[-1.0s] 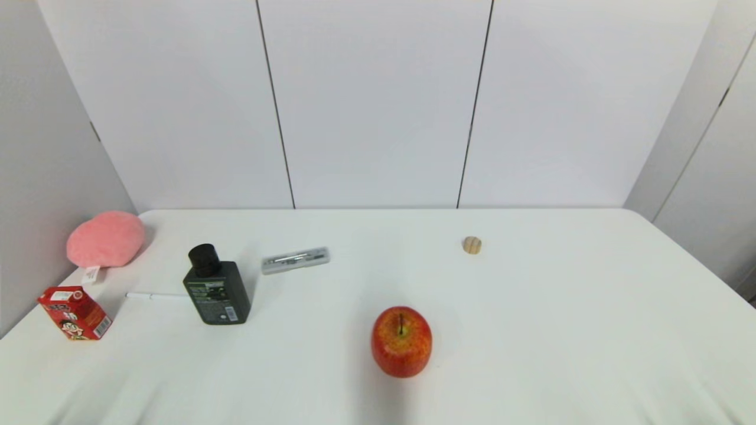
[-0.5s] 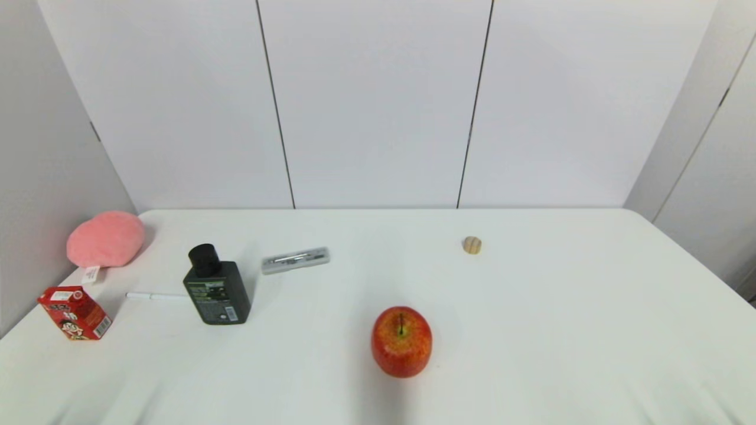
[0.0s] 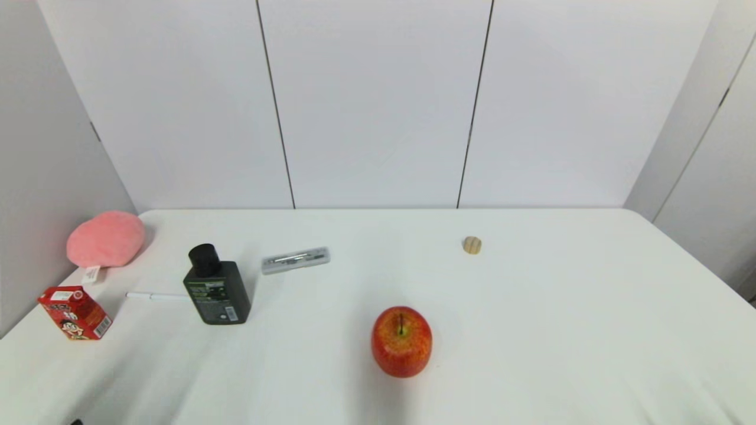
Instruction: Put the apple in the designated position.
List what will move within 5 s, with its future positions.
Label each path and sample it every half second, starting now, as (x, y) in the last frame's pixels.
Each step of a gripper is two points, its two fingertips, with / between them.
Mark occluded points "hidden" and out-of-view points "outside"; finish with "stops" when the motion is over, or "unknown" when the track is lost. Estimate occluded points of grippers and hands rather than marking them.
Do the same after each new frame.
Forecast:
red apple: (402, 342) (402, 342) (402, 342) (402, 342) (402, 342) (404, 342) (406, 342) (402, 252) (323, 184) (314, 200) (305, 216)
left gripper: outside (246, 308)/(123, 276) (395, 373)/(369, 284) (407, 375)/(381, 296) (416, 379)/(390, 303) (428, 378)/(402, 306) (431, 377)/(405, 309) (428, 277)/(401, 233) (346, 199)/(317, 174) (337, 212)/(309, 187) (328, 224)/(301, 201)

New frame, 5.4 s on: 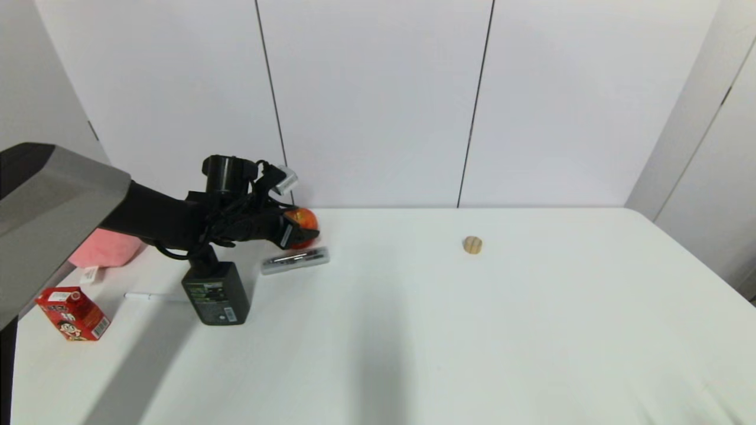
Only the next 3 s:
left gripper: (320, 234)/(294, 212) (319, 232)/(294, 201) (253, 237)/(209, 203) (183, 244)/(118, 204) outside outside outside

